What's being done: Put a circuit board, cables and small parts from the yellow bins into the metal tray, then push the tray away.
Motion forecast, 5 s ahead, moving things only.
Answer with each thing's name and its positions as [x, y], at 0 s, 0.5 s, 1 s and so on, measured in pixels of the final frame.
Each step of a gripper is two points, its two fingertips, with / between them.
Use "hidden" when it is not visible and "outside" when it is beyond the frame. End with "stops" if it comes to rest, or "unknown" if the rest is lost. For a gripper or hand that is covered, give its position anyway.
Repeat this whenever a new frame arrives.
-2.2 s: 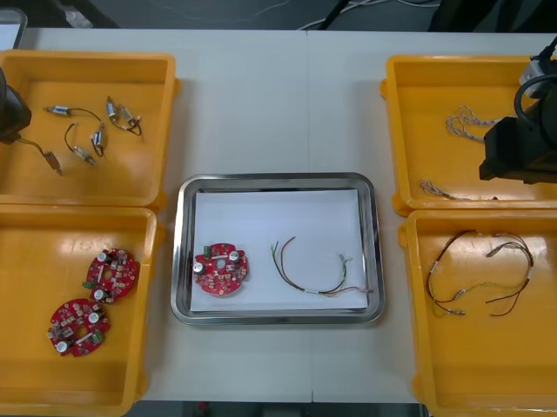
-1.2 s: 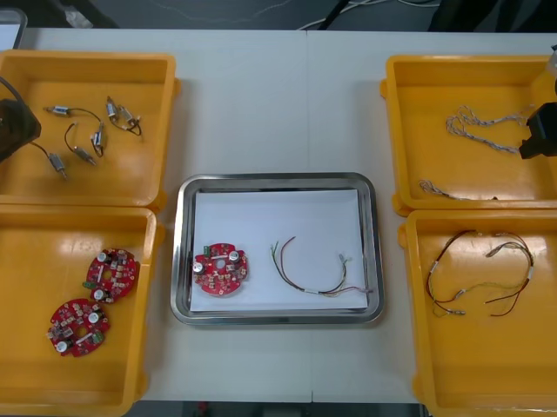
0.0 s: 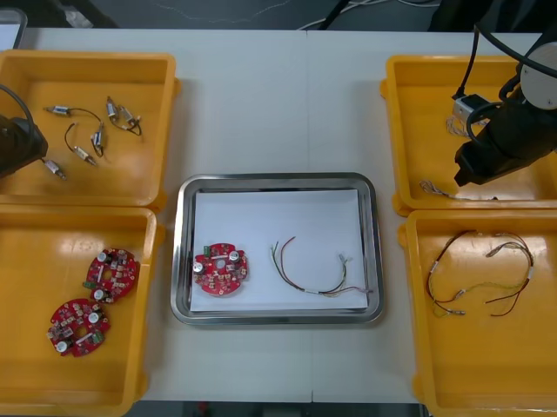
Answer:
small metal solenoid with wire: [51, 166] [51, 166] [51, 166] [52, 167] [54, 168] [56, 169] [66, 169] [88, 166] [115, 167] [159, 184] hidden
grey twisted cable bundle: [446, 192] [446, 192] [446, 192] [446, 192] [446, 192] [446, 192] [450, 183] [458, 162] [463, 145] stops
robot's left gripper: [40, 154]/[13, 168] [34, 143]/[8, 159] [39, 145]/[15, 161] [52, 152]/[30, 167] [65, 160]/[43, 176] [58, 167]/[53, 171] [57, 165]/[51, 169] [59, 148]/[51, 151] [123, 164]/[115, 165] [174, 186]/[166, 185] [194, 193]/[186, 193]
robot's right gripper: [458, 183]/[482, 174] [455, 182]/[480, 179] [438, 188]/[462, 184] [423, 193]/[447, 189] [420, 195]/[444, 191] [432, 192]/[432, 192] [439, 179]/[439, 179] [450, 139]/[451, 139] [448, 122]/[459, 121] [448, 132]/[472, 127] [455, 143]/[478, 138]

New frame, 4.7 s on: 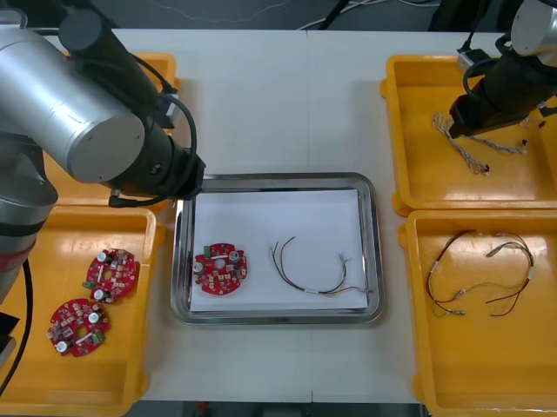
small metal solenoid with wire: [177, 191] hidden hidden hidden hidden hidden hidden [209, 214] stops
grey twisted cable bundle: [460, 147] [460, 147] [460, 147] [460, 148] [456, 148] [458, 139] [476, 120] [487, 103] [486, 113] [472, 136] [430, 166]
robot's left gripper: [184, 189]/[177, 188] [200, 201]/[193, 200] [213, 224]/[206, 222] [218, 221]/[211, 220] [217, 219]/[210, 218] [216, 219]/[209, 218] [226, 220]/[200, 216] [222, 219]/[195, 216] [190, 170]/[160, 173] [128, 141]/[99, 151] [79, 128]/[53, 142]
robot's right gripper: [453, 136]/[476, 130] [453, 147]/[476, 143] [440, 150]/[462, 145] [436, 148]/[459, 145] [448, 146]/[448, 146] [449, 132]/[449, 132] [472, 113]/[472, 113] [487, 98]/[487, 98] [482, 114]/[483, 114] [474, 139]/[475, 139] [433, 174]/[434, 173]

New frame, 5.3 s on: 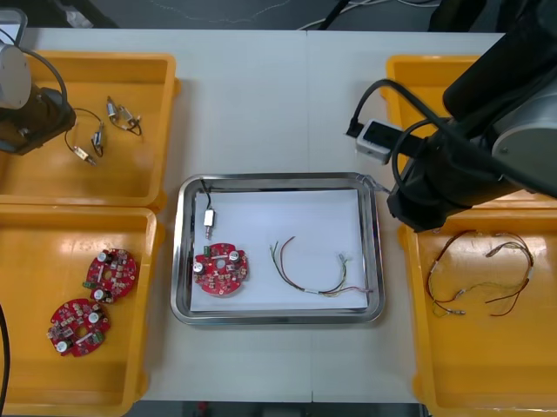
grey twisted cable bundle: [392, 197] [356, 213] [332, 221] [316, 224] [312, 225] stops
robot's left gripper: [66, 127]/[41, 142] [68, 130]/[44, 145] [92, 138]/[70, 153] [94, 139]/[72, 154] [91, 137]/[69, 152] [74, 135]/[53, 151] [76, 138]/[54, 153] [87, 142]/[66, 158] [83, 151]/[70, 160] [81, 155]/[75, 159] [83, 144]/[76, 148]
robot's right gripper: [395, 203]/[396, 202] [354, 221]/[355, 220] [329, 211]/[330, 211] [307, 221]/[307, 220] [303, 221]/[303, 221] [303, 227]/[310, 202] [315, 209]/[325, 184] [358, 166]/[382, 150] [404, 116]/[437, 114] [468, 135]/[502, 139] [502, 160]/[536, 167]

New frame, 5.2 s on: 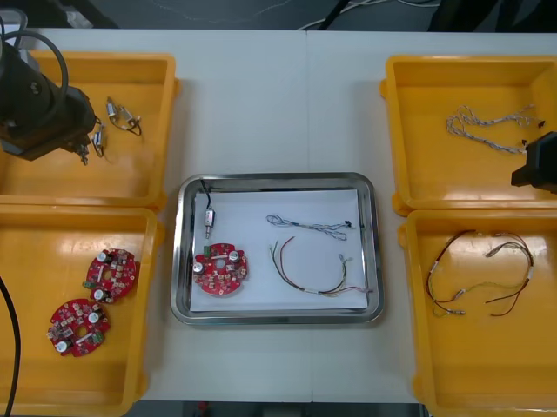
small metal solenoid with wire: [82, 148] [120, 166] [170, 192] [213, 205] [228, 208] [234, 212] stops
robot's left gripper: [85, 142]/[77, 146] [125, 156]/[116, 158] [182, 193]/[173, 193] [218, 202]/[210, 202] [228, 205]/[220, 205] [236, 213]/[228, 212] [238, 216]/[231, 215] [240, 217]/[232, 217] [249, 217]/[223, 215] [246, 225]/[220, 223] [231, 197]/[202, 201]
robot's right gripper: [514, 183]/[548, 190] [528, 232]/outside [537, 249]/outside [538, 252]/outside [535, 249]/outside stops

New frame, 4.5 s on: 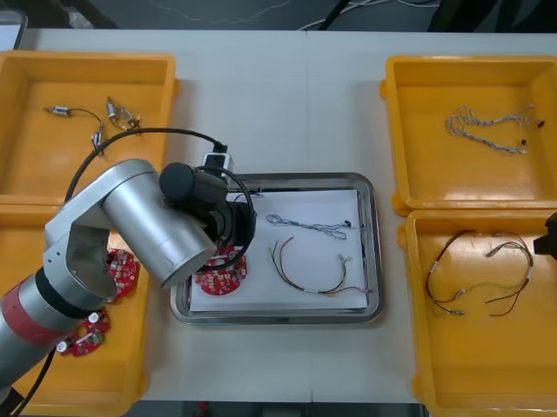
robot's left gripper: [246, 225]/[220, 223] [231, 197]/[202, 201] [157, 180]/[126, 186] [90, 160]/[55, 168] [44, 174]/[9, 176] [36, 173]/[1, 176] [35, 177]/[0, 180] stops
robot's right gripper: [537, 250]/outside [537, 250]/outside [532, 249]/outside [453, 255]/[484, 245] [378, 265]/[401, 244] [326, 281]/[342, 254] [301, 315]/[309, 284] [279, 335]/[284, 303] stops

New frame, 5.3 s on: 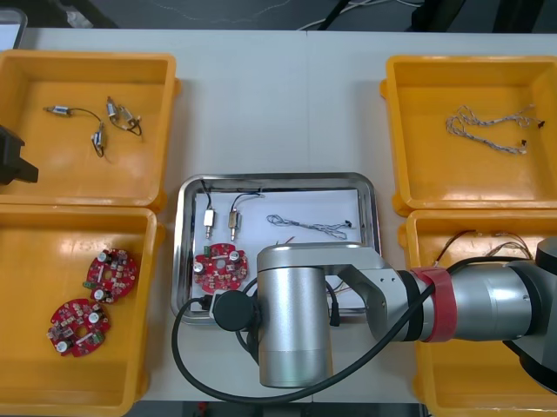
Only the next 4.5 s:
small metal solenoid with wire: [209, 214] [215, 203] [212, 184] [207, 169] [205, 154] [209, 133] [211, 114] [211, 100] [214, 86] [213, 75]
small metal solenoid with wire: [235, 215] [238, 206] [234, 187] [230, 172] [229, 155] [231, 134] [233, 115] [232, 99] [236, 86] [235, 75]
grey twisted cable bundle: [311, 226] [317, 224] [314, 204] [308, 185] [305, 166] [307, 143] [307, 123] [305, 105] [308, 93] [305, 81]
metal tray with white liner: [278, 248] [281, 242] [276, 221] [272, 201] [272, 181] [275, 157] [277, 136] [277, 118] [278, 105] [276, 92]
round red circuit board: [220, 269] [223, 258] [220, 237] [218, 220] [218, 203] [223, 180] [226, 159] [226, 142] [228, 127] [227, 114]
multicoloured wire harness: [313, 275] [317, 271] [312, 249] [308, 227] [307, 207] [309, 182] [310, 160] [309, 142] [311, 127] [309, 114]
robot's right gripper: [278, 332]/[282, 306] [277, 321]/[279, 311] [274, 293]/[275, 284] [274, 269]/[274, 261] [275, 247]/[275, 239] [279, 222]/[279, 214] [281, 197]/[281, 190] [282, 176]/[282, 170] [285, 160]/[285, 154] [282, 145]/[282, 139]

